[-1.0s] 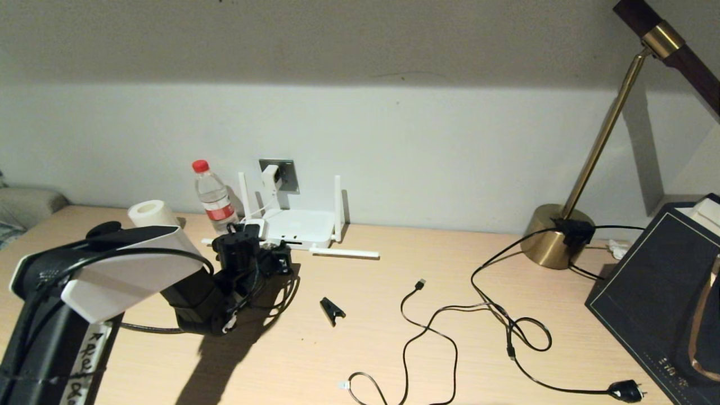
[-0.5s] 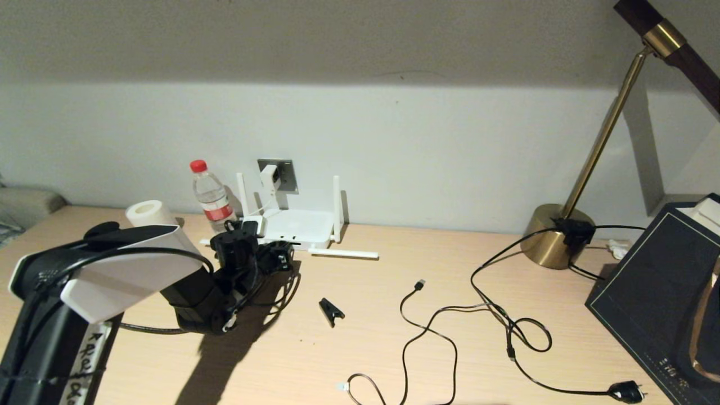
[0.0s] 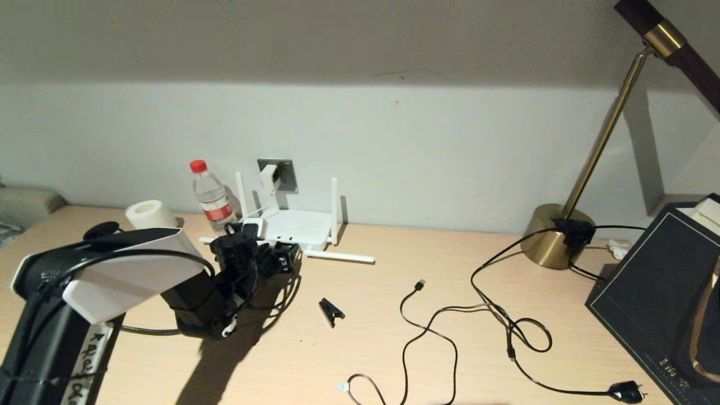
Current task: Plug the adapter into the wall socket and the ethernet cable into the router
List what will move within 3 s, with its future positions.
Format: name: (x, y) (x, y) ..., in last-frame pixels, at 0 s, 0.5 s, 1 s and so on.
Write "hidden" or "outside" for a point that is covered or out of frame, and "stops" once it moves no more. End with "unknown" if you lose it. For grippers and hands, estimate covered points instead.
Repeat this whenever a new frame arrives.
robot's left gripper: (270, 246) (270, 255) (243, 223) (145, 206) outside outside outside

